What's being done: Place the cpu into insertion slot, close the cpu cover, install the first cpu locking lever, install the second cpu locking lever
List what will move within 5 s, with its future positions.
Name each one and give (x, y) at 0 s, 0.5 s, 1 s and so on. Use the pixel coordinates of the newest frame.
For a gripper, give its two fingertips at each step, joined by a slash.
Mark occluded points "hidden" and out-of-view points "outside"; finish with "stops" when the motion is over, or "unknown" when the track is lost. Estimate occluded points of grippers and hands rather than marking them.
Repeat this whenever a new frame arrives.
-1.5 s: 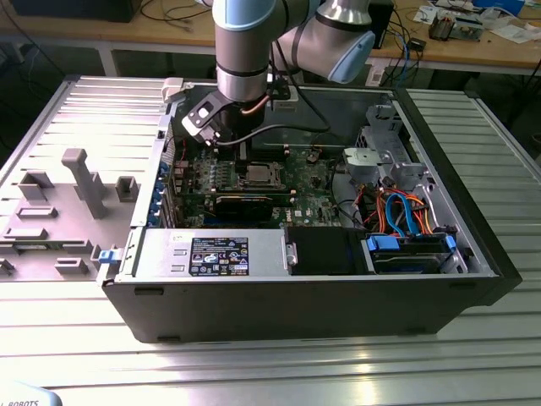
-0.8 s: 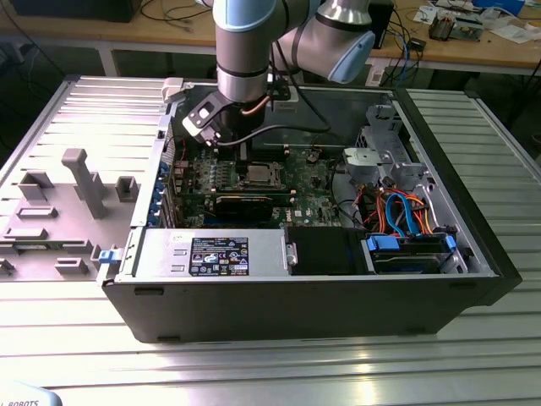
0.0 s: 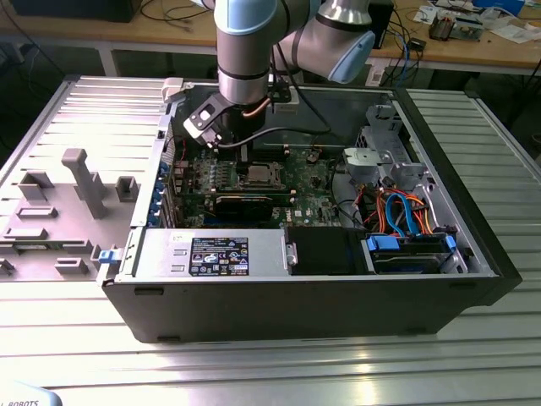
gripper: (240, 182)/(240, 181) (241, 181)/(241, 181) (241, 178)/(241, 178) (241, 174)/(241, 174) (246, 174)/(246, 174) (254, 175)/(254, 174) stops

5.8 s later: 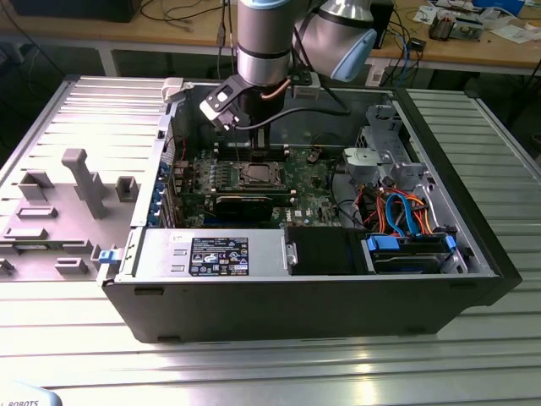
gripper: (256, 170)/(256, 170) (256, 168)/(256, 168) (256, 167)/(256, 167) (256, 167)/(256, 167) (256, 166)/(256, 166) (256, 163)/(256, 162) (256, 160)/(256, 160) stops

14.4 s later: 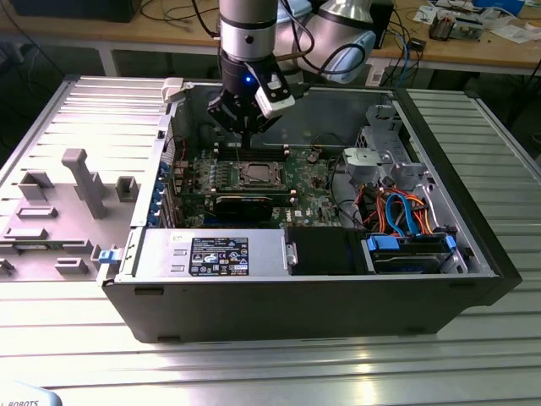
gripper: (245, 157)/(245, 157) (243, 157)/(243, 157) (243, 157)/(242, 157) (243, 157)/(242, 157) (242, 157)/(241, 157) (236, 156)/(236, 156) (231, 156)/(230, 156) (228, 154)/(228, 154) (227, 154)/(226, 154) (226, 151)/(226, 151) (227, 149)/(226, 149)

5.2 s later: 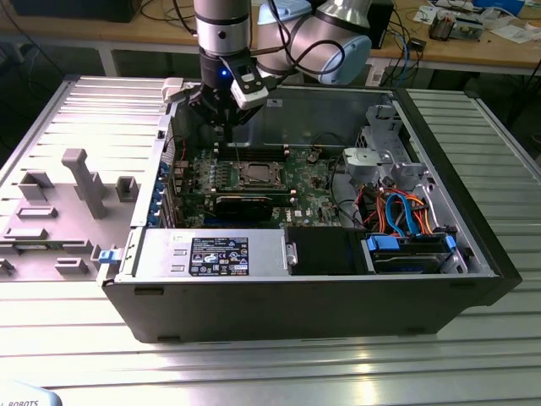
metal cpu locking lever: (237, 147) (237, 147) (238, 147) (239, 147) (243, 148) (251, 151) stops
gripper: (227, 149)/(227, 149) (229, 148)/(229, 148) (229, 148)/(229, 148) (230, 149)/(230, 149) (234, 150)/(234, 150) (238, 150)/(238, 150) (242, 151)/(242, 151) (244, 153)/(244, 153) (246, 155)/(246, 155) stops

